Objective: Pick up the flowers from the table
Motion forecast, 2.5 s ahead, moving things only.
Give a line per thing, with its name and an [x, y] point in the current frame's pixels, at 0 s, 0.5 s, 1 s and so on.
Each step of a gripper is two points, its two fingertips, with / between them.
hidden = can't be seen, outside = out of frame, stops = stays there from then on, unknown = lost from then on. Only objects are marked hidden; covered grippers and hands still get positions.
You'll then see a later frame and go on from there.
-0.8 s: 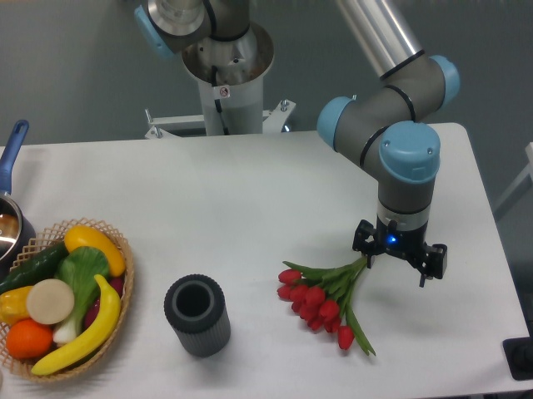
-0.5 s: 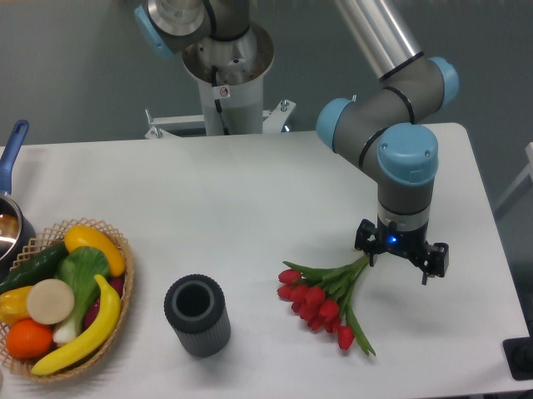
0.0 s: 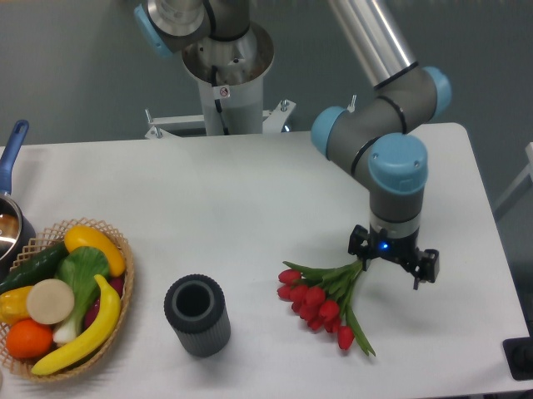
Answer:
bunch of red tulips: [336, 286] [336, 286] [336, 286] [341, 286] [363, 284] [384, 282]
gripper: [418, 283]/[371, 266] [392, 289]/[351, 269] [375, 270]/[336, 250] [368, 283]/[331, 261] [348, 276]/[348, 276] [393, 261]/[393, 261]

